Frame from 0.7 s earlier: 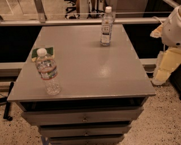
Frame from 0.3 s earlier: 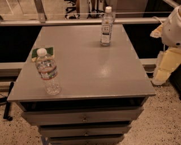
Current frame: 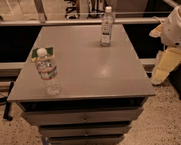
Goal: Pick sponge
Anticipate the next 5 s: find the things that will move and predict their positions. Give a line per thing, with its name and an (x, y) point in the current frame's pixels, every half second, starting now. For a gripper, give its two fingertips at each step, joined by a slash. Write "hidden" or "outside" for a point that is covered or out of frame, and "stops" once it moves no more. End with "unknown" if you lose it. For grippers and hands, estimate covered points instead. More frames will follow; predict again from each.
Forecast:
robot gripper: (156, 82)/(150, 35) (130, 77)/(130, 36) (113, 74)/(117, 37) (103, 71)/(109, 36) (98, 67)/(102, 34) (82, 60)/(87, 29) (67, 57)/(71, 28) (59, 57)/(63, 31) (51, 58)/(56, 34) (45, 59)/(50, 38) (43, 56)/(46, 45)

